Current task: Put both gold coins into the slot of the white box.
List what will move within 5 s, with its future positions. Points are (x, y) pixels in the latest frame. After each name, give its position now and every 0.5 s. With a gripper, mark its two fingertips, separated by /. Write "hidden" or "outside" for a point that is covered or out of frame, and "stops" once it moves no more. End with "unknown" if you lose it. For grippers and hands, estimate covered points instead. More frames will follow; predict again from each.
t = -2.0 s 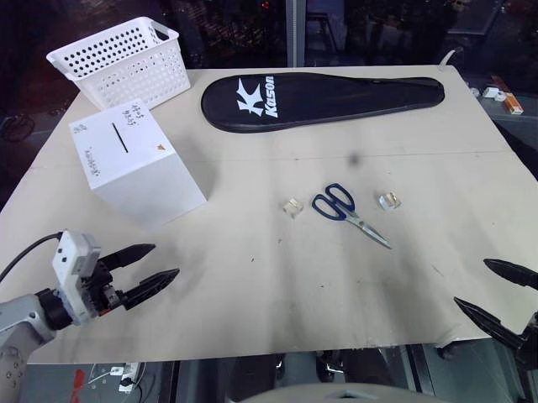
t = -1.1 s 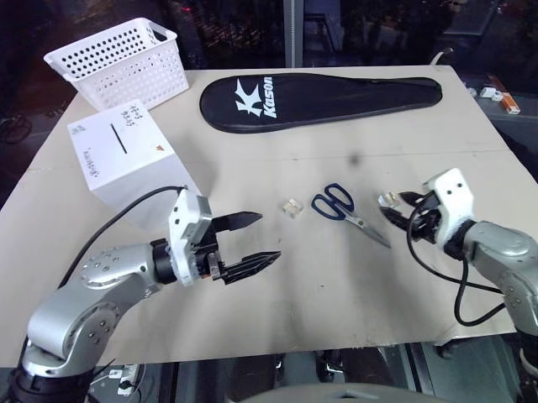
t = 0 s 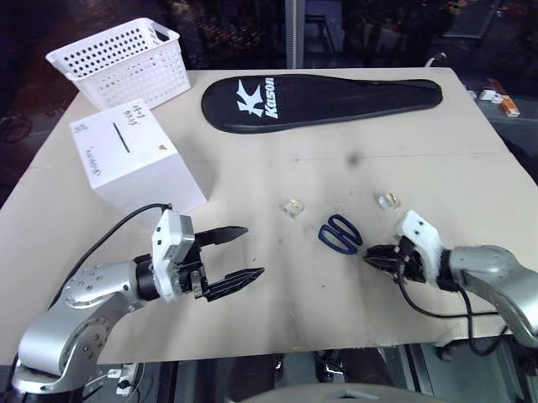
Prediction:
blue-handled scissors: (358, 247) (410, 237) (461, 227) (461, 227) (461, 227) (461, 227) hidden hidden hidden hidden hidden
gold coin: (391, 198) (391, 198) (391, 198) (391, 198) (391, 198) (391, 198) (372, 194) (347, 191) (322, 187) (313, 194) (311, 188)
left gripper: (249, 229)/(265, 269) (258, 222)/(274, 261) (268, 216)/(282, 254) (271, 212)/(287, 250) (274, 208)/(292, 246) (275, 207)/(293, 244) (284, 200)/(299, 232) (295, 194)/(306, 218) (307, 187)/(313, 203) (310, 185)/(317, 198) (308, 185)/(313, 190)
right gripper: (367, 250)/(363, 258) (415, 236)/(397, 246) (464, 222)/(431, 235) (430, 201)/(410, 211) (405, 200)/(396, 205) (393, 198)/(391, 201) (374, 193)/(372, 196) (351, 188)/(349, 192) (327, 182)/(325, 188) (319, 189)/(316, 195) (323, 184)/(318, 196)

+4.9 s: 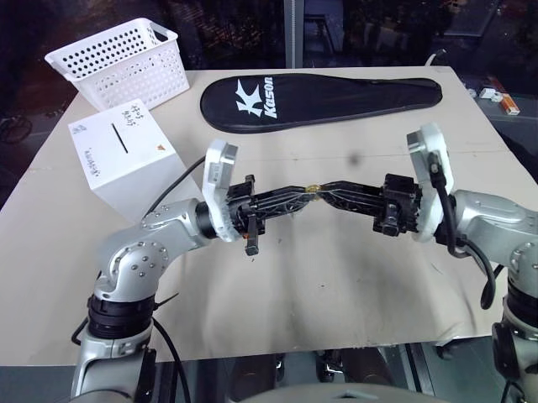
gold coin: (314, 192) (303, 171) hidden hidden hidden hidden hidden hidden hidden hidden hidden
left gripper: (311, 189)/(316, 194) (298, 170)/(303, 174) (167, 101)/(171, 102) (124, 114)/(128, 114) (120, 130)/(124, 129) (115, 138)/(125, 134) (118, 153)/(152, 143) (195, 199)/(218, 209) (223, 215)/(242, 235) (222, 213)/(241, 234) (230, 203)/(247, 220)
right gripper: (319, 186)/(316, 192) (340, 175)/(324, 209) (350, 132)/(338, 184) (345, 110)/(335, 169) (343, 109)/(332, 168) (343, 111)/(331, 168) (338, 123)/(326, 175) (308, 173)/(293, 203) (295, 196)/(285, 209) (294, 200)/(289, 205) (296, 193)/(293, 197)

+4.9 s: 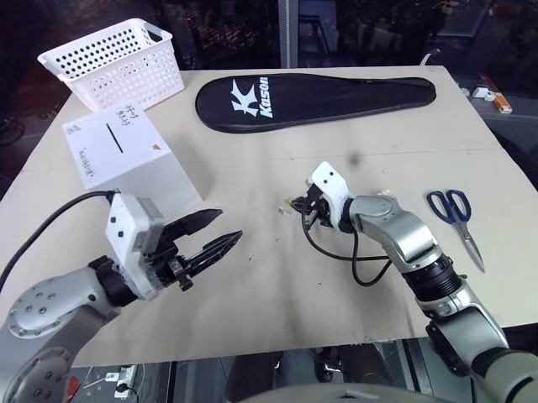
gold coin: (290, 203) (301, 166) (292, 173) (283, 180) (277, 186) (248, 161) hidden hidden hidden hidden hidden
left gripper: (224, 211)/(243, 231) (258, 172)/(265, 178) (266, 171)/(271, 176) (273, 170)/(278, 173) (276, 171)/(280, 174) (246, 147)/(250, 150) (147, 99)/(150, 99) (118, 117)/(122, 117) (120, 131)/(123, 130) (117, 136)/(125, 133) (103, 143)/(134, 128)
right gripper: (293, 201)/(290, 204) (308, 164)/(304, 169) (299, 170)/(295, 176) (290, 177)/(286, 182) (283, 174)/(278, 185) (297, 155)/(289, 186) (335, 121)/(328, 178) (338, 110)/(332, 171) stops

